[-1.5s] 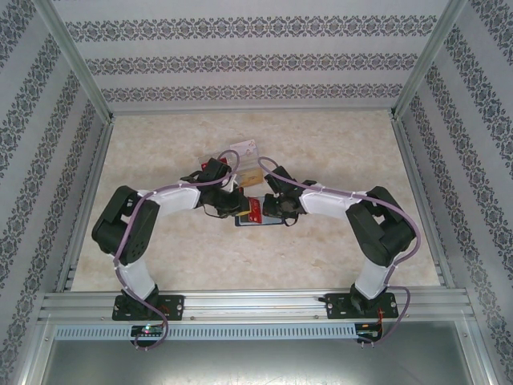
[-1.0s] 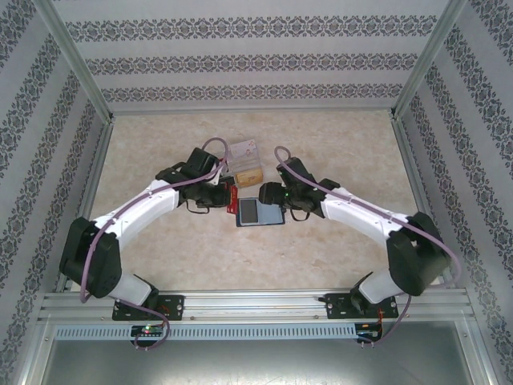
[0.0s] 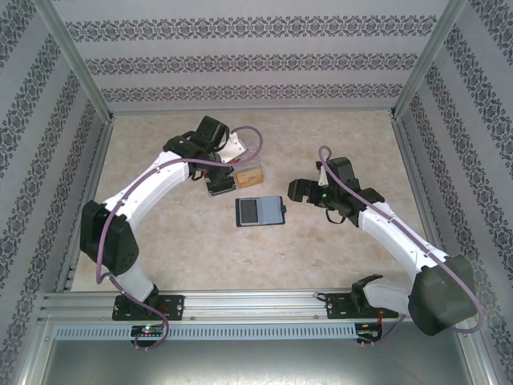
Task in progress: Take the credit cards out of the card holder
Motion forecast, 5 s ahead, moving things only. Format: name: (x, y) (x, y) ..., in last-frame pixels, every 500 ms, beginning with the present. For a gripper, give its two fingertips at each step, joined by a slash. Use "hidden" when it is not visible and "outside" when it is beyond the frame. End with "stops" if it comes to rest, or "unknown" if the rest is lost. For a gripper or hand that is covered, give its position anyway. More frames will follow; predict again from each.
red credit card: (214, 171) (214, 168) (213, 166) (213, 166) (213, 166) (215, 166) (217, 166) (219, 166) (223, 165) (226, 165) (229, 165)
robot's left gripper: (225, 167)/(226, 167) (220, 160)/(221, 160) (214, 161)/(214, 162) (214, 161)/(214, 162) (212, 162)/(213, 163) (212, 160)/(213, 166) (214, 161)/(215, 161) (219, 164)/(219, 165) (219, 155)/(219, 155) (224, 159)/(224, 159) (227, 162)/(227, 162)
robot's right gripper: (291, 190)/(315, 194) (290, 195)/(314, 200) (287, 188)/(310, 196) (285, 186)/(309, 195) (284, 185)/(307, 194) (284, 185)/(307, 194) (284, 185)/(307, 194) (284, 185)/(307, 194) (279, 184)/(300, 190) (254, 153)/(263, 146) (237, 161)/(240, 150)

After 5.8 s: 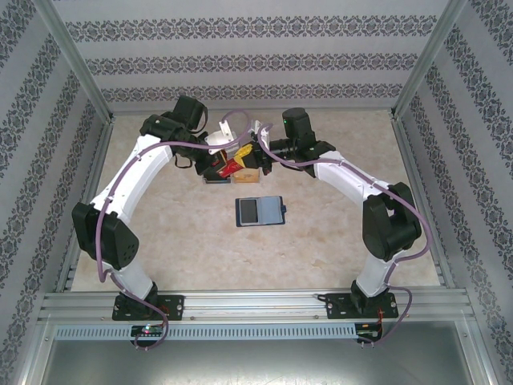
red credit card: (230, 167) (220, 158) (210, 150) (208, 149) (208, 151) (210, 153) (213, 155) stops
robot's left gripper: (225, 164)/(225, 164) (200, 145)/(217, 162) (162, 171)/(190, 166) (159, 186)/(185, 175) (163, 190)/(189, 179) (169, 194)/(194, 183) (170, 194)/(195, 184) (179, 198)/(202, 186) (203, 200)/(224, 190) (234, 205)/(243, 201) (243, 209)/(246, 208)
robot's right gripper: (235, 159)/(235, 159) (229, 153)/(229, 152) (215, 142)/(215, 142) (211, 141)/(211, 140) (214, 144)/(214, 144) (213, 147)/(214, 143) (217, 150)/(220, 141) (227, 155)/(239, 144) (257, 203)/(268, 203) (254, 207)/(259, 208) (254, 208)/(258, 209)

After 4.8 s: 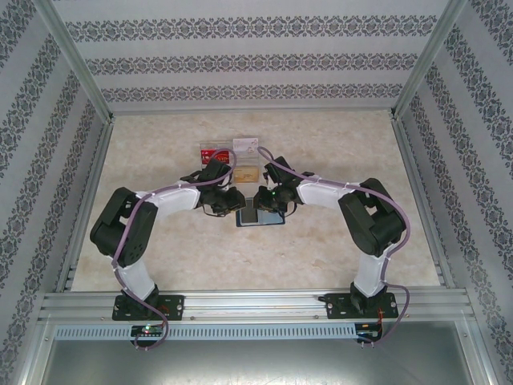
black credit card: (248, 211) (249, 211) (249, 210) (249, 210) (256, 209) (265, 205) (259, 182) (256, 169) (254, 160) (252, 159) (237, 162)
robot's left gripper: (241, 207)/(246, 205) (243, 210)/(246, 209) (243, 211)/(245, 210) (244, 211)/(245, 210) (243, 211)/(246, 210) (243, 211)/(251, 207) (243, 186)/(252, 177) (252, 170)/(256, 163) (255, 156)/(255, 156) (248, 153)/(248, 151) (198, 173)/(211, 154)
robot's right gripper: (254, 207)/(258, 208) (254, 209)/(258, 210) (252, 209)/(256, 210) (254, 208)/(255, 208) (261, 207)/(262, 207) (269, 203)/(269, 203) (267, 184)/(267, 184) (263, 168)/(263, 168) (262, 160)/(263, 163) (256, 162)/(257, 162) (245, 169)/(246, 169)

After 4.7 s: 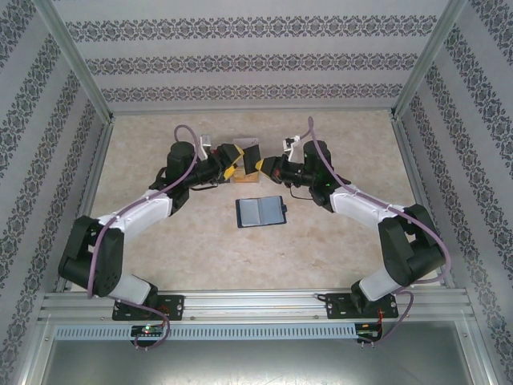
black credit card: (252, 159) (227, 164) (216, 169) (214, 171) stops
robot's left gripper: (238, 164)/(244, 151) (171, 184)/(188, 164) (159, 198)/(179, 179) (163, 203)/(182, 184) (165, 204)/(184, 186) (167, 204)/(186, 186) (170, 204)/(189, 186) (197, 207)/(216, 194) (242, 208)/(252, 204) (246, 212)/(251, 210) (249, 212)/(251, 211)
robot's right gripper: (256, 166)/(256, 167) (235, 169)/(235, 169) (223, 173)/(223, 172) (221, 168)/(221, 168) (224, 170)/(224, 170) (225, 172)/(226, 167) (228, 164)/(233, 154) (264, 185)/(279, 182) (272, 206)/(282, 207) (273, 214)/(282, 214) (270, 217)/(274, 217)

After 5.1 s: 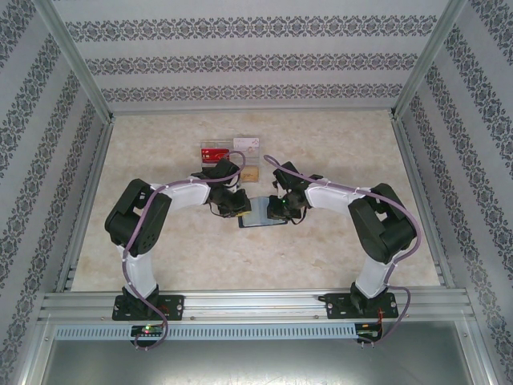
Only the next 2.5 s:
robot's left gripper: (249, 212)/(252, 211) (240, 190)/(255, 185) (164, 182)/(193, 173) (133, 193)/(161, 184) (146, 181)/(174, 178) (153, 182)/(180, 181)
robot's right gripper: (269, 217)/(272, 217) (274, 185)/(290, 187) (322, 169)/(353, 173) (351, 182)/(381, 190) (338, 174)/(367, 177) (334, 175)/(361, 175)

